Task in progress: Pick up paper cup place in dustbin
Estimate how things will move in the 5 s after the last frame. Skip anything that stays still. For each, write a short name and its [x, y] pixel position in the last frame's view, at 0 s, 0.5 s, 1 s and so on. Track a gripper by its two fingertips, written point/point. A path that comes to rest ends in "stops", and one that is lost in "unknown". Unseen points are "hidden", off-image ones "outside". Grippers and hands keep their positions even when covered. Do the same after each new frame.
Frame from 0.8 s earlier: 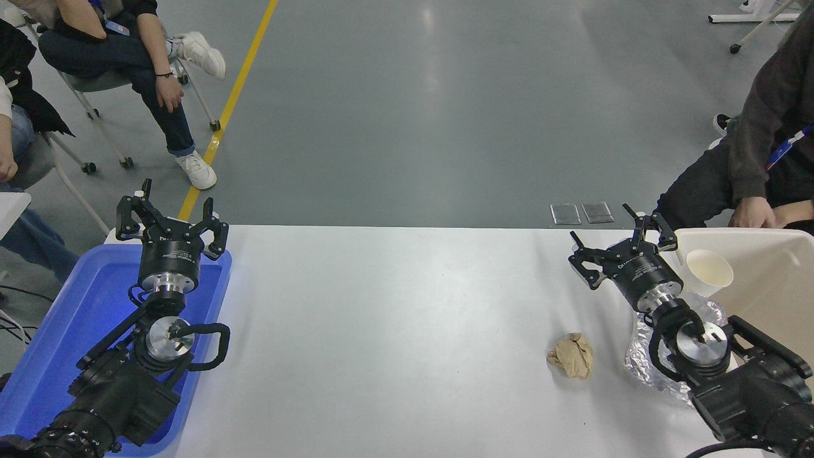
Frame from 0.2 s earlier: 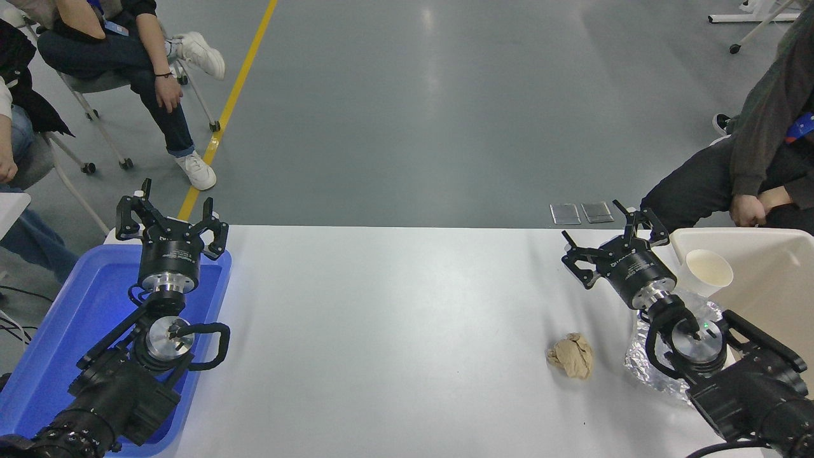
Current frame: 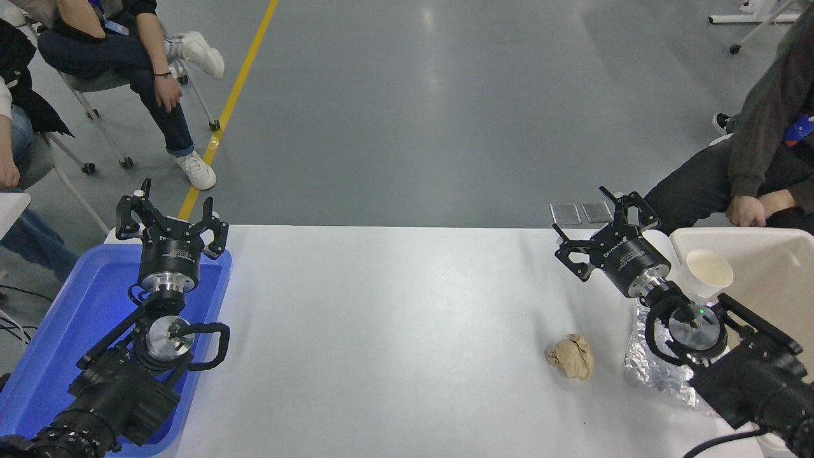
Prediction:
robot's right gripper: [593, 186]/[552, 223] [579, 129]/[576, 181] [581, 155]/[621, 184] [606, 223]/[665, 227] [652, 273]/[725, 263] [649, 279]/[726, 271] [682, 263]/[752, 254] [711, 246]/[774, 238] [724, 252]/[787, 253] [710, 263]/[767, 272] [708, 274]/[753, 284]

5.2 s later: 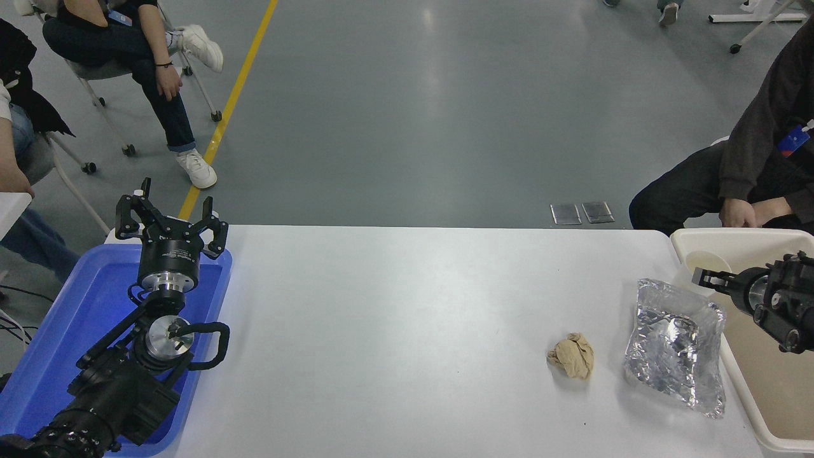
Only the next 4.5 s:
white paper cup: [700, 275] [686, 272] [676, 210] [683, 164] [697, 158] [808, 226] [794, 294] [736, 355] hidden hidden
robot's right gripper: [715, 279]/[739, 286] [715, 282]/[715, 282] [701, 211]/[701, 211] [710, 137]/[710, 137] [727, 146]/[727, 146] outside outside [785, 306]/outside [725, 271]/[783, 287] [648, 262]/[707, 263]

